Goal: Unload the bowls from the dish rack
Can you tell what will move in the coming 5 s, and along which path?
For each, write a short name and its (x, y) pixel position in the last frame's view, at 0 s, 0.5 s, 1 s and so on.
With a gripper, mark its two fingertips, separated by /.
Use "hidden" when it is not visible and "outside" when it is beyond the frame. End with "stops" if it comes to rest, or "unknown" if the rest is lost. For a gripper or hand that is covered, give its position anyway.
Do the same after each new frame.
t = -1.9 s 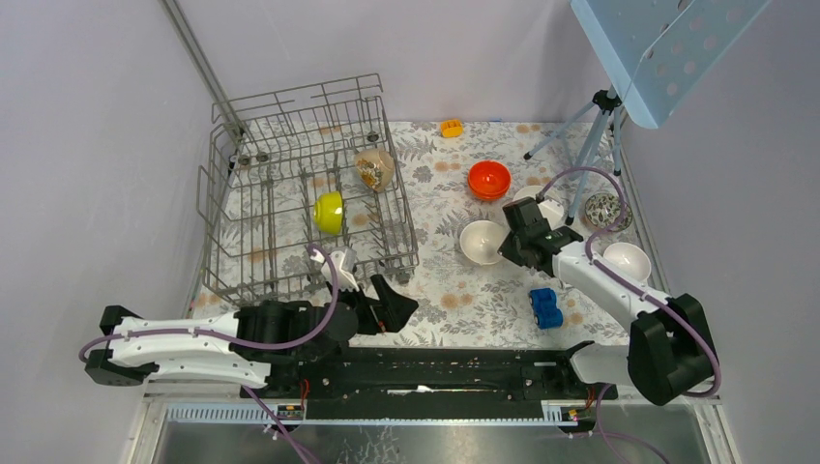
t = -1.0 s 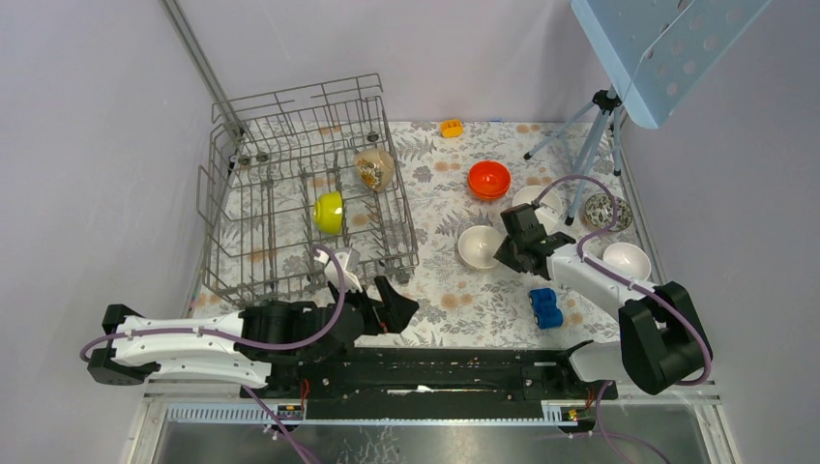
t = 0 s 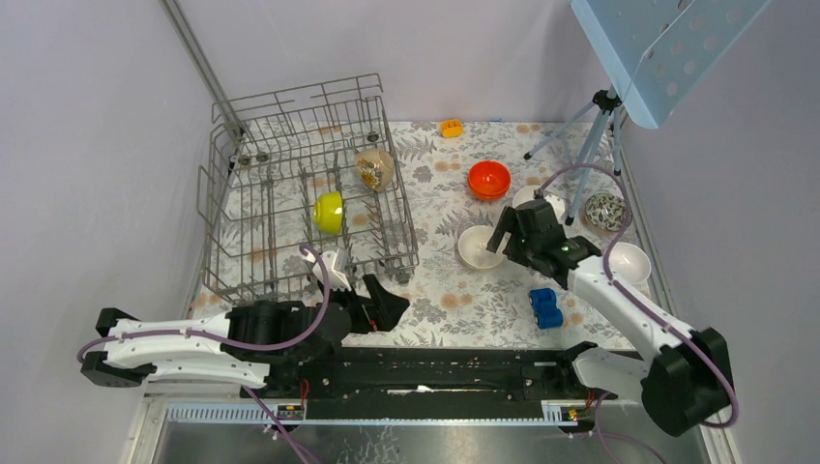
robot's left gripper: (374, 300)/(407, 300) (364, 266)/(405, 270) (332, 191)/(370, 180) (340, 174)/(357, 153) (351, 174)/(364, 155) (350, 161)/(365, 143) (355, 168)/(368, 152) (364, 161)/(369, 153) (369, 160)/(373, 152) (379, 165)/(381, 162) (380, 160)/(380, 158)
robot's right gripper: (490, 243)/(521, 255) (486, 215)/(517, 221) (438, 198)/(466, 201) (415, 191)/(439, 197) (405, 201)/(424, 204) (403, 200)/(420, 203) stops

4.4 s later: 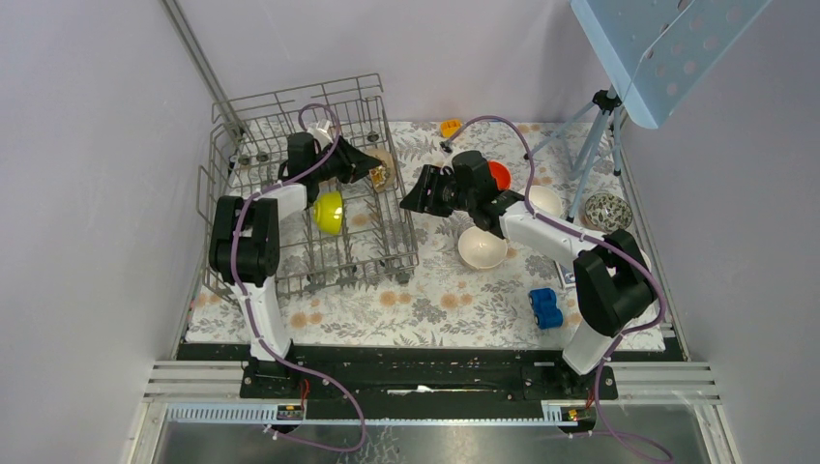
beige bowl with flower pattern: (377, 169) (381, 170) (378, 167) (377, 169) (374, 157) (378, 156) (382, 184) (393, 242) (411, 276) (412, 302) (414, 326)
robot's left gripper: (379, 165)/(381, 161) (380, 161)/(380, 159) (381, 154)/(381, 153) (375, 157)/(375, 156) (370, 145)/(370, 144) (362, 132)/(362, 132) (399, 192)/(400, 193) (392, 259)/(393, 260) (424, 308)/(424, 310) (406, 325)/(405, 327) (406, 354)/(405, 356)
robot's right gripper: (401, 204)/(415, 206) (404, 204)/(417, 207) (406, 205)/(418, 208) (407, 205)/(418, 208) (407, 201)/(424, 206) (420, 189)/(444, 193) (460, 222)/(484, 224) (483, 260)/(510, 256) (484, 248)/(515, 247) (466, 243)/(495, 237) (428, 279)/(450, 264)

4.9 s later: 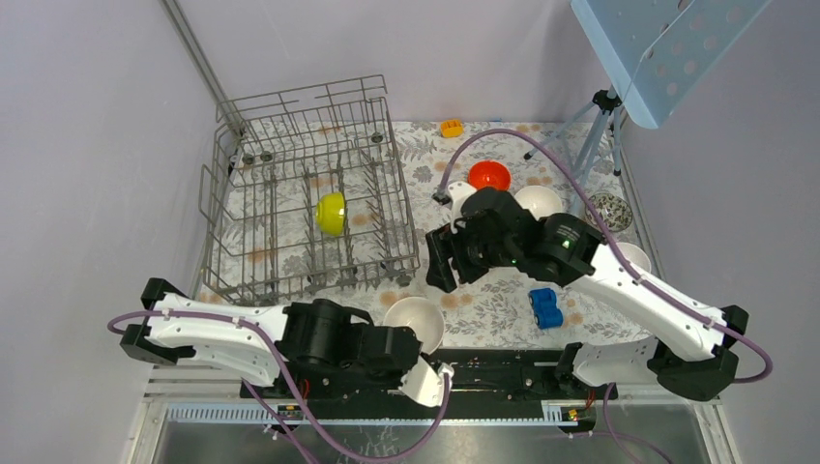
beige bowl with flower pattern: (414, 324) (416, 337) (418, 339) (425, 332) (434, 323) (460, 305) (457, 296) (452, 288) stops
robot's left gripper: (406, 354)/(405, 357) (407, 365)/(406, 367) (409, 367)/(408, 369) (411, 367)/(410, 370) (406, 308)/(412, 359) (386, 286)/(421, 316) (402, 279)/(444, 274) (416, 283)/(435, 280) (423, 286)/(428, 285) stops
robot's right gripper: (428, 279)/(450, 265) (430, 309)/(448, 295) (435, 324)/(445, 315) (438, 321)/(438, 321) (450, 308)/(450, 308) (483, 292)/(483, 292) (483, 282)/(483, 282) (478, 279)/(478, 279) (476, 278)/(476, 278) (471, 280)/(474, 279) (463, 280)/(476, 277)

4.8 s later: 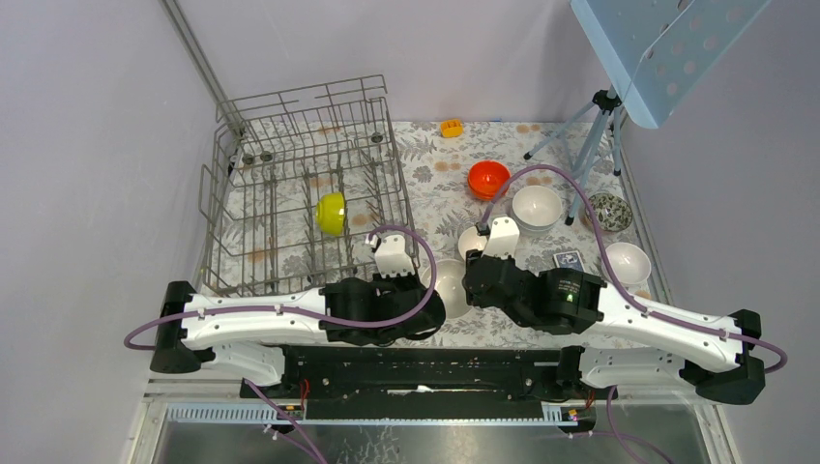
beige bowl with flower pattern: (447, 288) (446, 290) (452, 280) (473, 251) (490, 227) (481, 235) (482, 239) stops
robot's left gripper: (422, 288)/(423, 288) (421, 290)/(422, 290) (414, 290)/(436, 287) (404, 282)/(443, 277) (373, 289)/(407, 285) stops
robot's right gripper: (463, 280)/(476, 278) (470, 281)/(473, 280) (475, 280)/(475, 280) (494, 248)/(494, 248) (515, 232)/(515, 232) (505, 239)/(505, 239) (505, 245)/(505, 245) (504, 247)/(504, 247) (504, 249)/(504, 249) (498, 245)/(507, 249) (495, 238)/(517, 246)

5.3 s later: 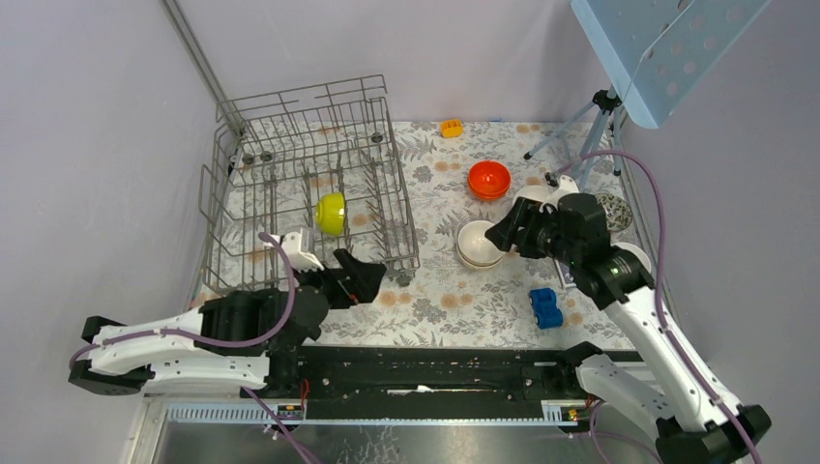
robot's left gripper: (350, 270)/(384, 266) (312, 229)/(355, 225) (284, 204)/(322, 186) (282, 228)/(308, 206) (293, 220)/(314, 202) (303, 226)/(314, 214) (305, 229)/(313, 220) (306, 228)/(313, 220) (308, 228)/(314, 220) (307, 228)/(315, 219) (304, 219)/(332, 202)
robot's right gripper: (487, 232)/(508, 236) (460, 226)/(477, 225) (397, 216)/(417, 212) (352, 198)/(372, 197) (336, 204)/(355, 204) (329, 202)/(347, 204) (332, 204)/(350, 207) (331, 204)/(346, 208) (328, 200)/(341, 205) (329, 199)/(345, 204) (346, 197)/(364, 202)

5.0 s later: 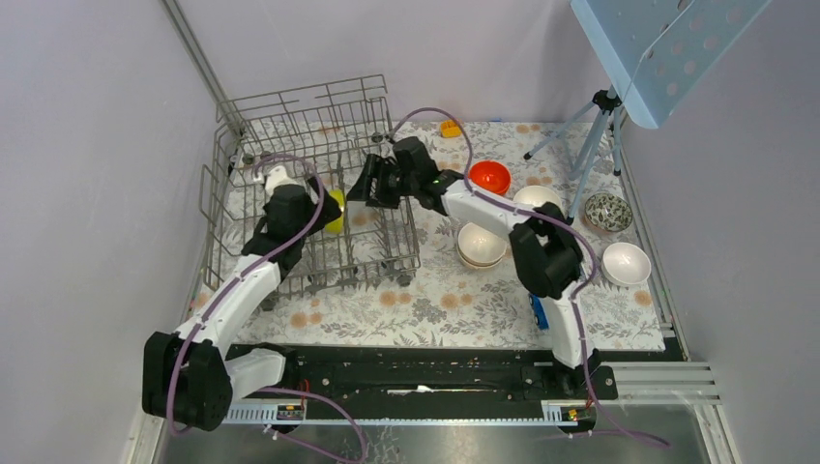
robot's left gripper: (306, 218)/(335, 201) (300, 213)/(336, 206) (311, 216)/(348, 215) (312, 218)/(348, 219) (315, 216)/(350, 217) (314, 213)/(351, 214) (317, 215)/(353, 216) (321, 213)/(349, 215) (326, 213)/(348, 214) (321, 210)/(344, 211) (318, 202)/(341, 202)
robot's right gripper: (349, 196)/(367, 202) (391, 187)/(410, 191) (406, 212)/(426, 216) (409, 218)/(428, 222) stops

